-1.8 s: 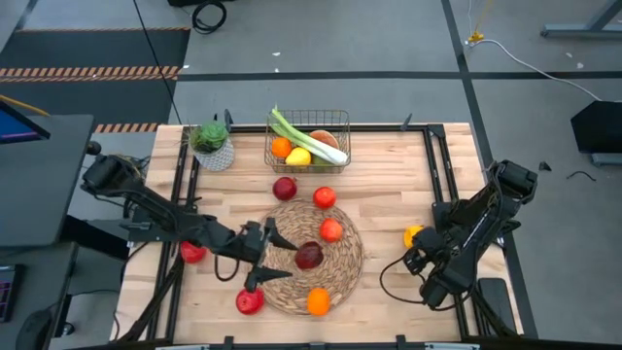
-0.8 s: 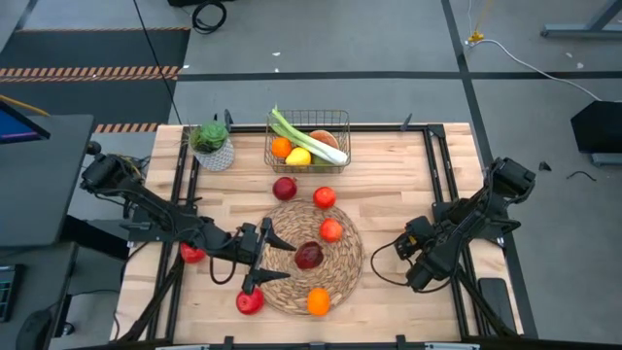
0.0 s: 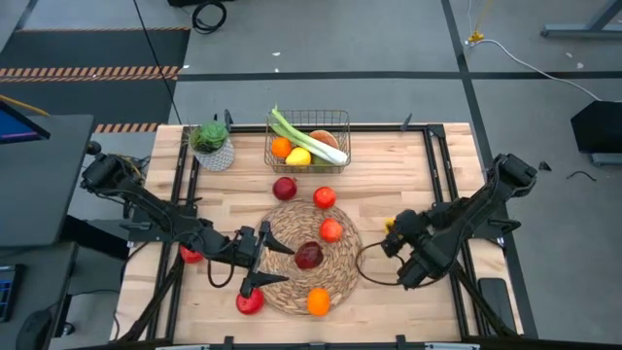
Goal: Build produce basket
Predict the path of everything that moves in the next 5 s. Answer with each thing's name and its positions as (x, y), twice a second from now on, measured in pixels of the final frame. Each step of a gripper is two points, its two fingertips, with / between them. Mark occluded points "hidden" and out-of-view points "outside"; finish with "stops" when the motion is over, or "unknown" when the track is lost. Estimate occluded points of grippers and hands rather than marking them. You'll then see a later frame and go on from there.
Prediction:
yellow bell pepper: (397, 228) (363, 196) (343, 160) (334, 130) (334, 122) (317, 128) stops
robot's left gripper: (295, 254)/(288, 279) (297, 240)/(294, 264) (293, 225)/(293, 249) (287, 203)/(290, 226) (288, 189)/(292, 210) (287, 196)/(291, 218) stops
robot's right gripper: (389, 226)/(406, 215) (354, 196)/(371, 183) (332, 165)/(345, 150) (325, 132)/(337, 116) (327, 120)/(339, 104) (324, 123)/(338, 104) (314, 173)/(321, 149) (325, 195)/(332, 174) (325, 203)/(334, 182) (323, 198)/(333, 178) (319, 204)/(328, 183)

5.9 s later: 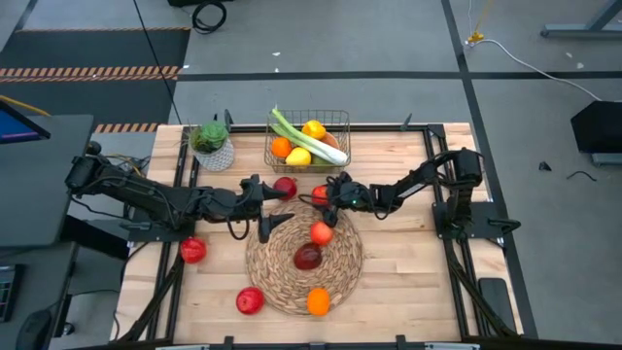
red tomato: (323, 196) (323, 191) (326, 172) (325, 141) (308, 143) (290, 144) (282, 153) stops
red-orange apple: (322, 232) (321, 235) (321, 237) (321, 237) (321, 237) (321, 237) (321, 237) (321, 237) (321, 245) stops
robot's right gripper: (313, 205)/(320, 187) (311, 207)/(318, 188) (314, 181)/(322, 159) (313, 145)/(323, 126) (307, 150)/(317, 131) (315, 144)/(327, 124) (307, 160)/(317, 138) (308, 199)/(313, 176) (323, 239)/(322, 214) (325, 241)/(323, 215) (322, 256)/(319, 231)

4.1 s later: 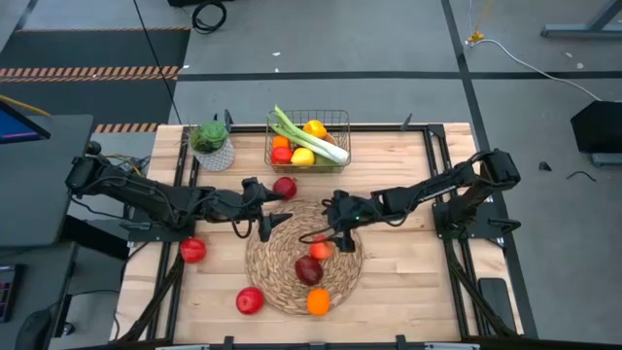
red-orange apple: (321, 248) (322, 245) (318, 244) (318, 242) (322, 192) (326, 166) (330, 148) (334, 131) stops
robot's left gripper: (286, 197)/(292, 214) (286, 197)/(292, 215) (285, 198)/(292, 216) (285, 199)/(291, 216) (284, 199)/(291, 216) (284, 199)/(290, 216) (284, 199)/(290, 216) (283, 199)/(290, 217) (283, 199)/(290, 217) (282, 205)/(289, 221) (292, 233)/(296, 252)
robot's right gripper: (323, 239)/(322, 214) (326, 247)/(323, 221) (321, 256)/(318, 230) (319, 256)/(316, 232) (317, 212)/(322, 186) (325, 145)/(338, 122) (325, 135)/(338, 115) (317, 149)/(328, 127) (321, 231)/(318, 204) (328, 269)/(324, 241) (336, 313)/(330, 284)

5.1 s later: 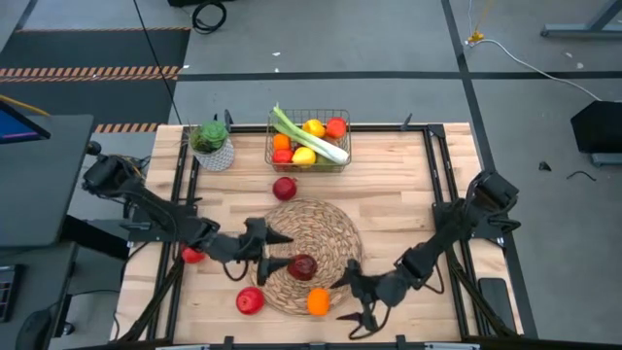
large orange: (318, 301) (318, 301) (318, 301) (318, 301) (318, 301) (318, 301) (317, 303) (322, 302) (327, 249) (332, 170) (332, 132)
robot's left gripper: (293, 241)/(295, 260) (294, 258)/(294, 278) (295, 257)/(295, 278) (295, 255)/(296, 275) (295, 255)/(296, 275) (295, 255)/(296, 275) (295, 255)/(296, 275) (295, 255)/(296, 276) (301, 233)/(304, 255) (309, 183)/(315, 203) (294, 149)/(301, 165)
robot's right gripper: (337, 319)/(330, 289) (333, 329)/(328, 299) (324, 316)/(324, 286) (321, 310)/(323, 281) (321, 312)/(322, 283) (320, 317)/(320, 288) (307, 322)/(306, 293) (310, 316)/(310, 293) (317, 280)/(319, 255) (319, 179)/(326, 156) (320, 139)/(327, 121)

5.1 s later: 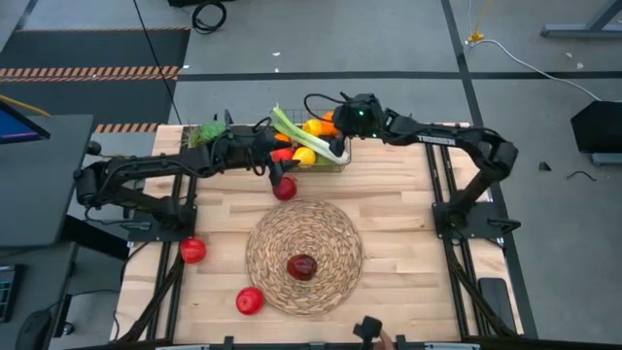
large orange: (332, 124) (336, 134) (337, 136) (337, 136) (337, 136) hidden (337, 136) stops
robot's left gripper: (293, 147)/(300, 163) (293, 146)/(300, 162) (293, 146)/(300, 162) (293, 146)/(300, 162) (293, 146)/(300, 162) (293, 146)/(300, 162) (294, 143)/(302, 158) (288, 147)/(297, 161) (239, 207)/(251, 218) (197, 234)/(216, 243) (183, 248)/(205, 250)
robot's right gripper: (318, 136)/(326, 118) (314, 137)/(323, 117) (307, 138)/(315, 118) (305, 139)/(313, 119) (307, 138)/(315, 119) (305, 143)/(312, 123) (301, 189)/(298, 165) (324, 203)/(322, 181) (334, 210)/(334, 189) stops

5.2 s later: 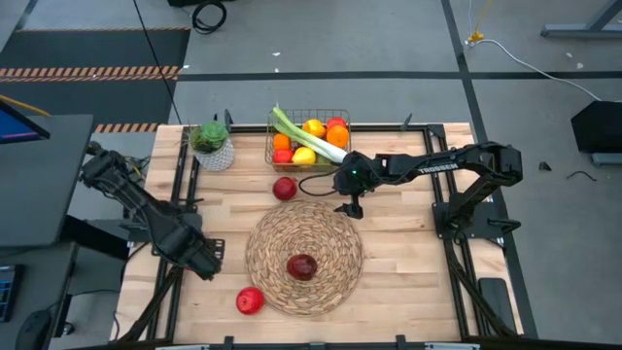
bright red apple: hidden hidden hidden hidden hidden hidden (264, 150) (276, 141) (282, 138) stops
robot's left gripper: (182, 250)/(204, 251) (179, 247)/(201, 248) (184, 251)/(205, 252) (192, 244)/(212, 246) (203, 242)/(219, 245) (230, 217)/(245, 223) (251, 159)/(265, 169) (270, 133)/(281, 144) (277, 131)/(284, 146) (278, 132)/(286, 152) (272, 173)/(278, 195)
robot's right gripper: (334, 211)/(333, 190) (334, 211)/(332, 189) (334, 211)/(332, 189) (334, 211)/(332, 189) (334, 211)/(332, 189) (339, 214)/(339, 193) (341, 216)/(342, 195) (339, 211)/(345, 191) (338, 211)/(346, 192) (337, 213)/(346, 193) (337, 220)/(344, 199)

